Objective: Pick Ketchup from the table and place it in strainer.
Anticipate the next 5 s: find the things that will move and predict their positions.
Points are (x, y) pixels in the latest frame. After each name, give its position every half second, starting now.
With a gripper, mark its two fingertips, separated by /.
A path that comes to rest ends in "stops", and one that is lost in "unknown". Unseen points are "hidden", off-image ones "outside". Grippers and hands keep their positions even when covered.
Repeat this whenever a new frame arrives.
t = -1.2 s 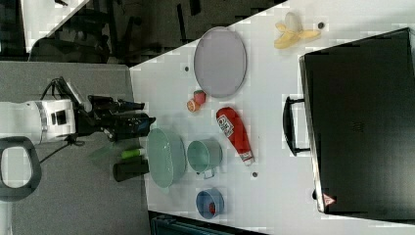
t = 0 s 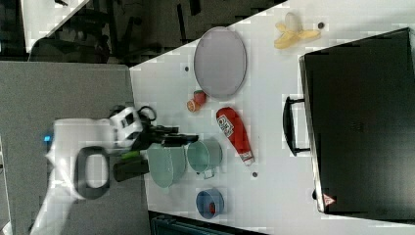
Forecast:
red ketchup bottle: (235, 133) (235, 133) (234, 133) (233, 132) (227, 131) (197, 130) (167, 131) (160, 139) (155, 148) (155, 154) (164, 155)
black robot gripper: (198, 138)/(178, 130) (218, 131)/(198, 133) (231, 128)/(213, 134) (236, 130)/(221, 135) (234, 132)/(223, 135) (203, 131)/(192, 134) (175, 132)/(164, 135) (167, 142)/(157, 144) (161, 153)/(152, 154) (159, 159)/(151, 160) (165, 158)/(155, 160)

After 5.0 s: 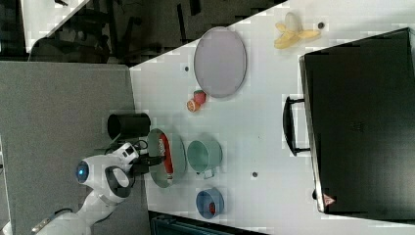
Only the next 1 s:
black robot gripper: (165, 158)/(156, 160) (162, 142)/(150, 139) (160, 133)/(147, 127)

